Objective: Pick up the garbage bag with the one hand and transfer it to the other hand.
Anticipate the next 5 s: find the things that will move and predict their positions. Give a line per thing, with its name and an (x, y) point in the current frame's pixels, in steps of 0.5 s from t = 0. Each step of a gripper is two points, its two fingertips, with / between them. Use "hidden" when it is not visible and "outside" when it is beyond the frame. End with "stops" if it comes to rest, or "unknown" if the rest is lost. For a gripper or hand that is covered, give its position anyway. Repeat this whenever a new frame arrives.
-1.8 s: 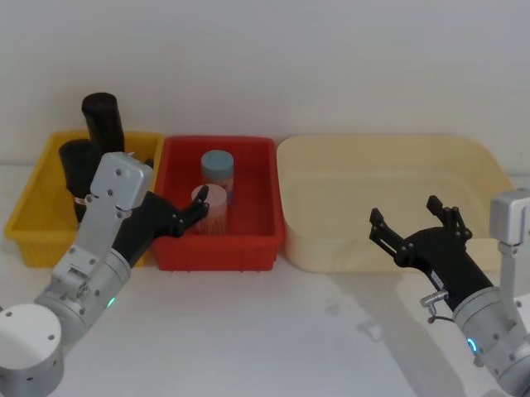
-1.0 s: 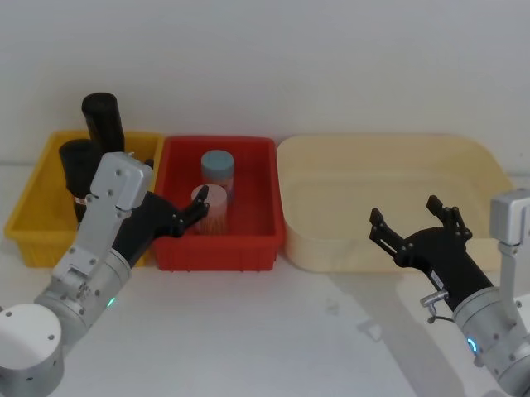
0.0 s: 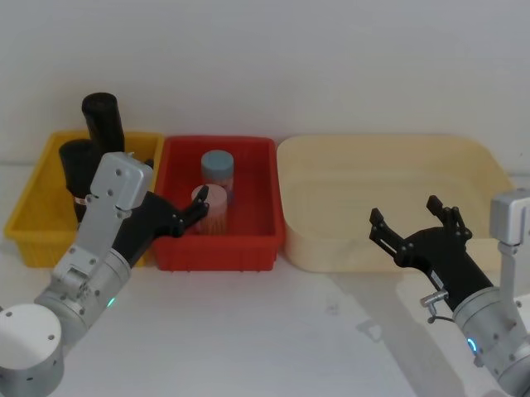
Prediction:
robot's left gripper: (155, 161)/(207, 189) (156, 161)/(207, 189) (156, 161)/(207, 189) (132, 144)/(187, 173) (14, 128)/(82, 153) outside/(20, 150) outside/(51, 155) (24, 140)/(81, 165) (53, 147)/(106, 171) (52, 143)/(105, 164) (48, 140)/(101, 160)
robot's right gripper: (374, 213)/(428, 200) (374, 213)/(428, 200) (374, 213)/(428, 200) (359, 200)/(411, 184) (311, 169)/(358, 148) (246, 146)/(287, 122) (221, 150)/(259, 123) (206, 168)/(243, 140) (205, 177)/(239, 149) (203, 187)/(236, 158) (207, 187)/(239, 159)

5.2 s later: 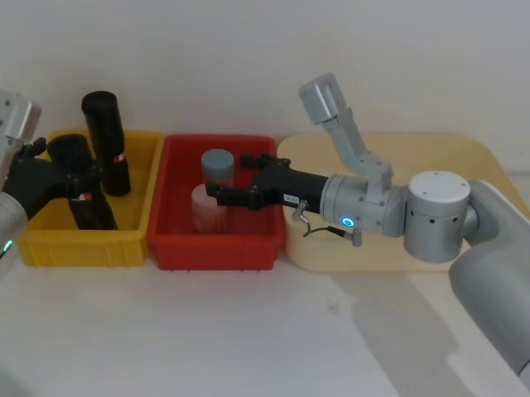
black garbage bag roll: (81, 184) (80, 184) (80, 184) (80, 184) (80, 184) (79, 184) (74, 183) (70, 183) (70, 182) (70, 181) (75, 167)
pink-lidded toothpick jar: (210, 211) (210, 211) (210, 211) (210, 211) (210, 211) (210, 211) (210, 211) (210, 211) (210, 211) (210, 210) (216, 195)
robot's left gripper: (47, 140)/(101, 160) (47, 139)/(100, 159) (47, 139)/(100, 159) (47, 139)/(100, 159) (47, 139)/(100, 159) (48, 139)/(99, 158) (58, 142)/(90, 155) (61, 144)/(87, 153) (63, 145)/(84, 153) (64, 145)/(83, 153) (64, 133)/(84, 141)
robot's right gripper: (207, 187)/(239, 159) (206, 196)/(237, 168) (202, 201)/(232, 172) (196, 207)/(225, 176) (192, 210)/(220, 179) (190, 209)/(217, 179) (193, 204)/(212, 184) (193, 203)/(212, 183) (193, 204)/(212, 184) (193, 204)/(212, 184) (192, 195)/(211, 175)

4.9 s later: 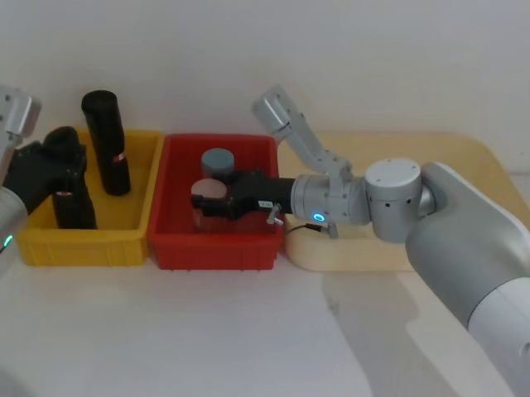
black garbage bag roll: (70, 179) (94, 118) (129, 63) (217, 64) (272, 78) (293, 84) (299, 87) stops
pink-lidded toothpick jar: (210, 206) (240, 154) (281, 107) (368, 108) (402, 178) (369, 197) (358, 201) stops
robot's left gripper: (64, 140)/(84, 147) (69, 75)/(90, 84) (118, 10)/(140, 21) (214, 9)/(233, 19) (278, 27)/(296, 38) (298, 33)/(315, 44) (303, 35)/(321, 46) stops
robot's right gripper: (193, 200)/(211, 180) (200, 143)/(220, 121) (262, 96)/(287, 75) (352, 91)/(381, 72) (403, 116)/(434, 101) (407, 129)/(453, 107) (373, 125)/(416, 100) (341, 123)/(380, 98) (319, 136)/(355, 107) (303, 140)/(338, 110) (289, 131)/(324, 100)

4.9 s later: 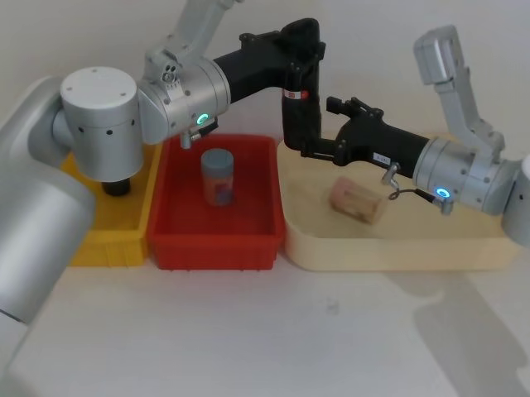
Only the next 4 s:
black garbage bag roll: (301, 88) (301, 88) (300, 88) (298, 88) (296, 88) (299, 88) (327, 81) (388, 70) (414, 185)
pink-lidded toothpick jar: (358, 200) (358, 200) (358, 200) (358, 200) (358, 200) (358, 200) (358, 200) (358, 200) (349, 211)
robot's left gripper: (306, 36)/(323, 47) (306, 36)/(323, 47) (306, 36)/(323, 47) (306, 36)/(323, 47) (306, 36)/(323, 47) (302, 33)/(328, 49) (292, 27)/(338, 56) stops
robot's right gripper: (291, 133)/(326, 102) (281, 126)/(316, 95) (271, 119)/(307, 88) (274, 110)/(297, 91) (275, 108)/(294, 92) (274, 108)/(294, 91) (300, 100)/(320, 84) (362, 85)/(385, 73) (387, 82)/(429, 64)

